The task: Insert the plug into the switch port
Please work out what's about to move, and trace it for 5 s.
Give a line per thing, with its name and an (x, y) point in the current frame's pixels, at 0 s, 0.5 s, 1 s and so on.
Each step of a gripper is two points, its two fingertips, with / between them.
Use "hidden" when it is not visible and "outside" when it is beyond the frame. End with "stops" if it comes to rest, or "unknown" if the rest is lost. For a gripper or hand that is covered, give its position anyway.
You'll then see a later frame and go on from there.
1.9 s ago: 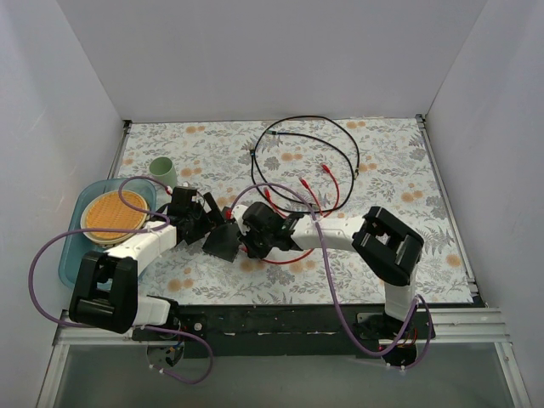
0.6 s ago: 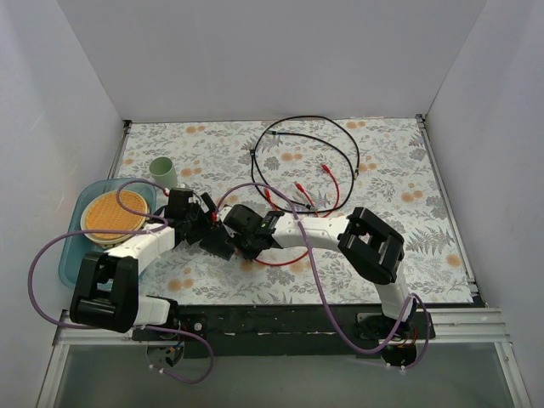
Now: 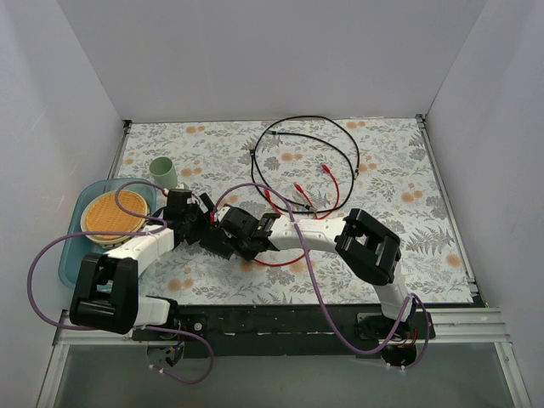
black network switch: (221, 235) (222, 234) (224, 234) (224, 233) (225, 232) (226, 232) (226, 233) (227, 234) (229, 235) (234, 241) (234, 250)
robot's left gripper: (206, 233)/(226, 220) (209, 233)/(228, 220) (212, 232)/(227, 222) (212, 232)/(225, 224) (214, 233)/(226, 226) (217, 234)/(230, 227) (215, 237)/(230, 231) (218, 237)/(232, 232) (222, 238)/(235, 233) (225, 245)/(238, 240) (214, 253)/(238, 242)
robot's right gripper: (246, 254)/(246, 254) (247, 252)/(247, 252) (247, 251)/(247, 251) (247, 251)/(247, 251) (249, 249)/(249, 249) (250, 248)/(250, 248) (249, 250)/(249, 250) (250, 251)/(250, 251) (253, 253)/(253, 253) (254, 257)/(256, 254) (244, 268)/(251, 256)

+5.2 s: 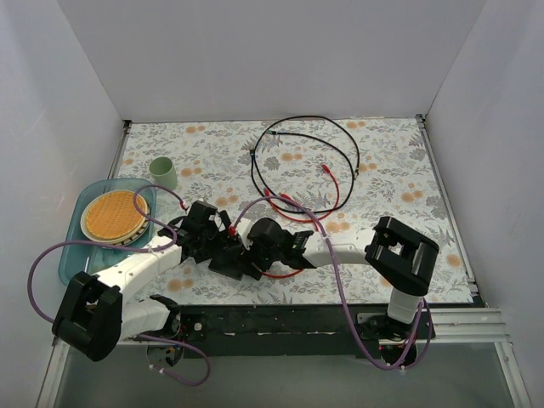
robot's left gripper: (214, 254)/(239, 241) (212, 240)/(238, 225) (207, 214)/(233, 199) (212, 212)/(237, 198) (212, 216)/(237, 202) (213, 218)/(238, 205) (228, 214)/(247, 207) (244, 213)/(255, 210) (254, 215)/(256, 215) stops
robot's right gripper: (244, 271)/(254, 253) (257, 237)/(273, 220) (270, 193)/(284, 184) (265, 202)/(274, 196) (270, 199)/(270, 199) (274, 203)/(274, 203) (268, 221)/(268, 221) (262, 226)/(262, 226) (261, 226)/(261, 226) (258, 229)/(261, 222) (257, 225)/(257, 225)

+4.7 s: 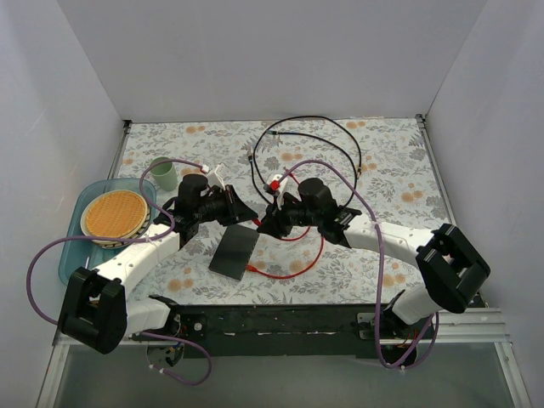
red ethernet cable: (292, 217) (293, 218) (293, 221) (294, 232) (295, 237) stops
robot's left gripper: (255, 215)/(257, 214) (252, 215)/(258, 213) (226, 220)/(250, 211) (213, 231)/(237, 219) (213, 242)/(236, 231) (215, 242)/(237, 231) (216, 241)/(238, 230) (217, 241)/(238, 231) (218, 242)/(237, 233) stops
robot's right gripper: (257, 228)/(260, 222) (257, 225)/(257, 225) (266, 232)/(266, 232) (263, 258)/(263, 258) (263, 266)/(263, 266) (261, 264)/(261, 264) (257, 264)/(257, 264) (257, 264)/(257, 264) (256, 263)/(256, 263) stops

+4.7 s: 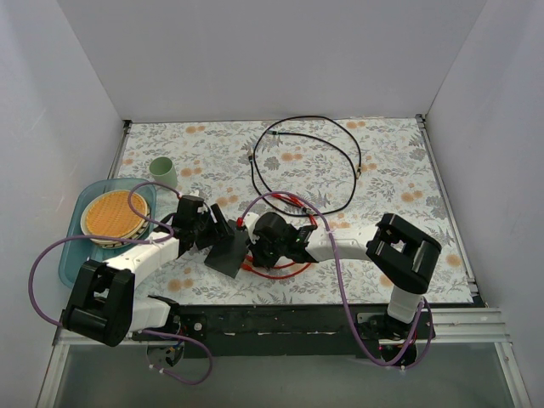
robot's left gripper: (218, 241)/(234, 233) (219, 239)/(232, 232) (220, 237)/(232, 230) (219, 237)/(232, 230) (221, 240)/(240, 229) (212, 237)/(236, 223) (206, 178)/(232, 162) (190, 189)/(217, 172) (188, 187)/(216, 171) (190, 189)/(218, 174) (191, 190)/(219, 175)
robot's right gripper: (254, 262)/(254, 262) (252, 260)/(252, 260) (252, 258)/(252, 258) (253, 257)/(253, 257) (253, 255)/(259, 250) (267, 252)/(285, 237) (266, 192)/(287, 180) (241, 176)/(259, 166) (243, 171)/(255, 165) (249, 177)/(254, 175) (254, 183)/(254, 183)

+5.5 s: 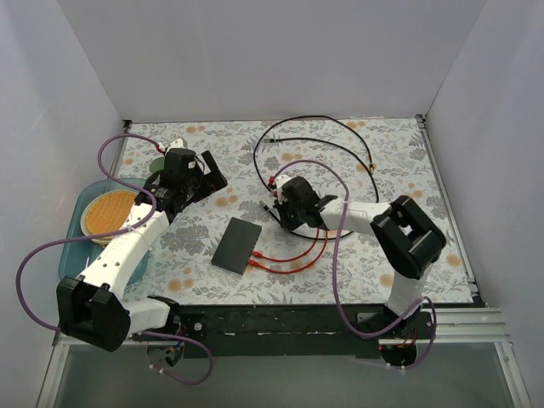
black ethernet cable: (324, 190) (326, 199) (326, 200) (328, 202) (328, 202) (327, 202) (326, 203) (324, 203) (323, 205) stops
robot's left gripper: (197, 193)/(224, 179) (199, 193)/(226, 178) (203, 197)/(230, 183) (228, 206)/(249, 195) (256, 213)/(271, 207) (265, 214)/(274, 210) (268, 210)/(271, 209) (266, 206)/(268, 206) (271, 205)/(273, 206) stops
robot's right gripper: (282, 224)/(282, 224) (276, 231)/(283, 226) (269, 225)/(269, 225) (278, 220)/(278, 220) (278, 216)/(278, 216) (275, 217)/(275, 217) (268, 228)/(277, 220) (274, 213)/(280, 207) (268, 219)/(270, 215) stops

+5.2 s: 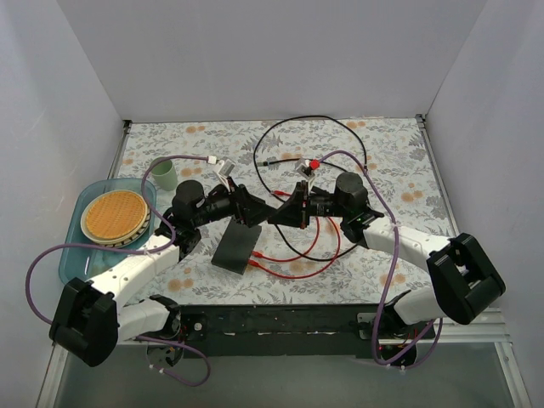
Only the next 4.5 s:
black ethernet cable: (321, 209) (330, 215) (340, 222) (339, 225) (336, 225) (334, 226) (334, 226) stops
robot's left gripper: (264, 201)/(277, 208) (234, 191)/(259, 185) (227, 211)/(252, 202) (219, 216)/(239, 206) (223, 225)/(240, 216) (226, 224)/(239, 218) (227, 224)/(239, 218) (227, 225)/(239, 218) (228, 223)/(238, 218) (229, 219)/(237, 215)
robot's right gripper: (268, 218)/(268, 218) (280, 219)/(280, 219) (281, 242)/(281, 242) (278, 246)/(278, 246) (274, 244)/(274, 244) (269, 248)/(269, 248) (267, 250)/(267, 250) (266, 249)/(266, 249) (265, 248)/(265, 248) (262, 245)/(262, 245)

